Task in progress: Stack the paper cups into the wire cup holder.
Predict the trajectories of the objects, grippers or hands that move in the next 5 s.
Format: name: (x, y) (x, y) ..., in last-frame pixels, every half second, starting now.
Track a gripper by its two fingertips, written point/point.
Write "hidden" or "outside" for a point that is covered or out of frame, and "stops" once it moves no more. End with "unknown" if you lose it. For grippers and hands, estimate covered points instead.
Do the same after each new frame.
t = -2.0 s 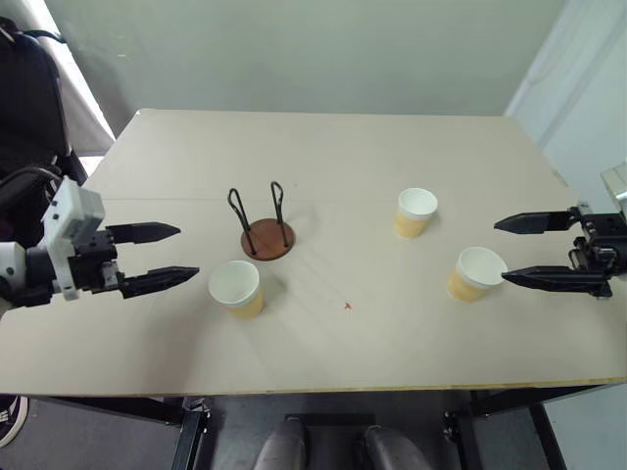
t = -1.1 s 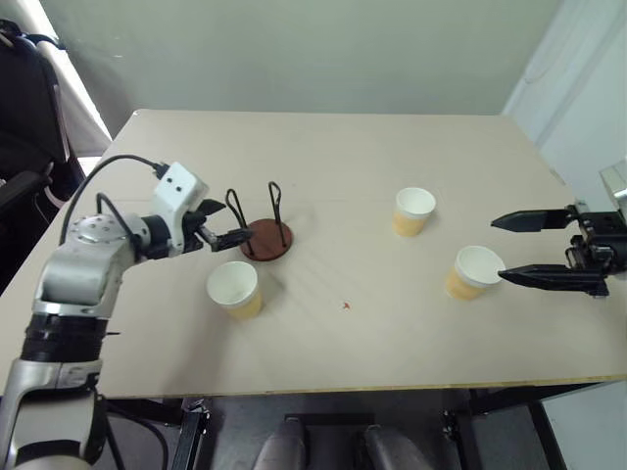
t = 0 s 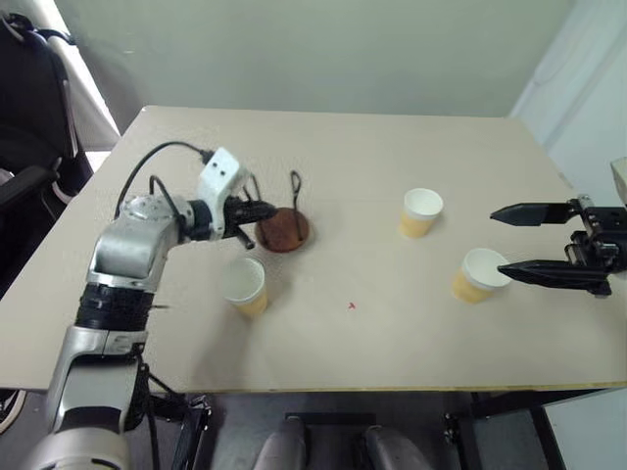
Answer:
wire cup holder with wooden base: (278, 215) (338, 281) (359, 291) (362, 298) (361, 298) (361, 298) (361, 298) (359, 297) (353, 297) stops
yellow and white paper cup: (480, 276) (480, 276) (480, 276) (480, 276) (480, 276) (480, 276) (477, 275) (466, 256) (421, 192) (371, 238) (360, 246)
left gripper: (273, 207)/(277, 211) (334, 270)/(338, 274) (356, 279)/(359, 283) (353, 292)/(358, 308) (322, 266)/(332, 297) (282, 239)/(294, 283) (234, 218)/(244, 272) (222, 216)/(233, 272) (215, 216)/(227, 271) (220, 225)/(231, 280) (221, 230)/(234, 285)
right gripper: (490, 216)/(497, 268) (490, 215)/(497, 267) (489, 218)/(496, 270) (488, 220)/(495, 272) (481, 235)/(485, 284) (475, 254)/(477, 300) (475, 270)/(476, 307) (469, 258)/(466, 269) (451, 185)/(441, 202) (393, 232)/(388, 247) (379, 241)/(375, 256)

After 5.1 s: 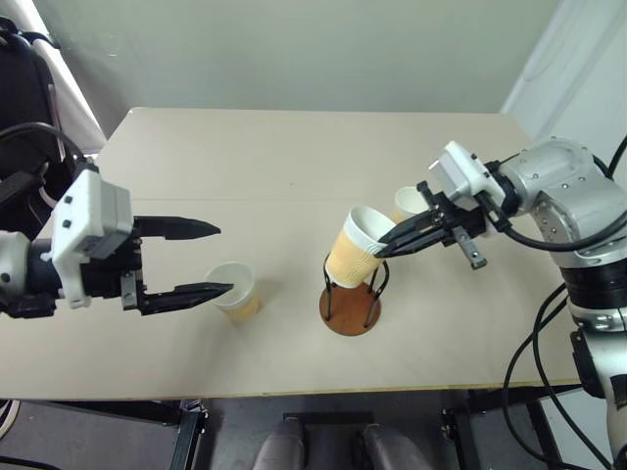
yellow and white paper cup: (360, 246) (356, 267) (354, 284) (353, 284) (350, 284) (345, 283) (343, 283) (344, 283) (348, 283) stops
yellow and white paper cup: (411, 211) (411, 211) (411, 211) (411, 211) (404, 212) (372, 220) (356, 232) (353, 250) (350, 266) (355, 276) (351, 274)
left gripper: (221, 231)/(234, 286) (219, 229)/(233, 283) (217, 229)/(231, 284) (212, 232)/(228, 287) (209, 234)/(226, 289) (207, 236)/(224, 290) (206, 238)/(222, 292) (204, 241)/(222, 294) (205, 248)/(220, 300) (204, 270)/(209, 322) (204, 289)/(203, 332)
right gripper: (378, 241)/(374, 256) (389, 210)/(386, 239) (401, 181)/(400, 223) (403, 204)/(403, 237) (403, 216)/(401, 226) (385, 221)/(381, 236) (373, 234)/(370, 250) (368, 249)/(372, 266) (371, 243)/(388, 269) (418, 194)/(439, 256) (462, 211)/(492, 289)

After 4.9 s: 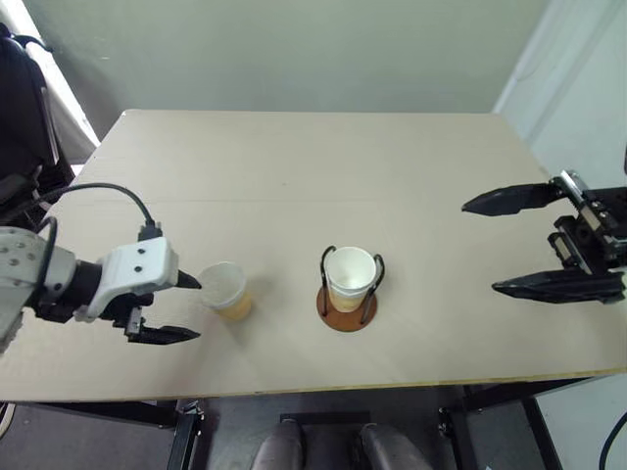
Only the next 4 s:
yellow and white paper cup: (349, 283) (353, 284) (356, 284) (361, 284) (363, 283) (361, 282) stops
yellow and white paper cup: (350, 274) (354, 275) (357, 275) (362, 276) (364, 275) (362, 274) stops
yellow and white paper cup: (225, 291) (220, 294) (259, 268) (355, 208) (356, 243) (364, 260) (363, 262) stops
left gripper: (202, 287)/(201, 335) (211, 297)/(213, 318) (251, 272)/(255, 282) (337, 212)/(341, 225) (342, 246)/(339, 258) (342, 251)/(327, 271) (281, 249)/(275, 278) (220, 247)/(223, 286) (197, 247)/(204, 291)
right gripper: (461, 209)/(492, 286) (465, 220)/(491, 299) (470, 223)/(490, 302) (477, 221)/(489, 300) (477, 223)/(484, 302) (483, 221)/(489, 299) (500, 221)/(508, 288) (518, 221)/(526, 276) (523, 223)/(533, 272)

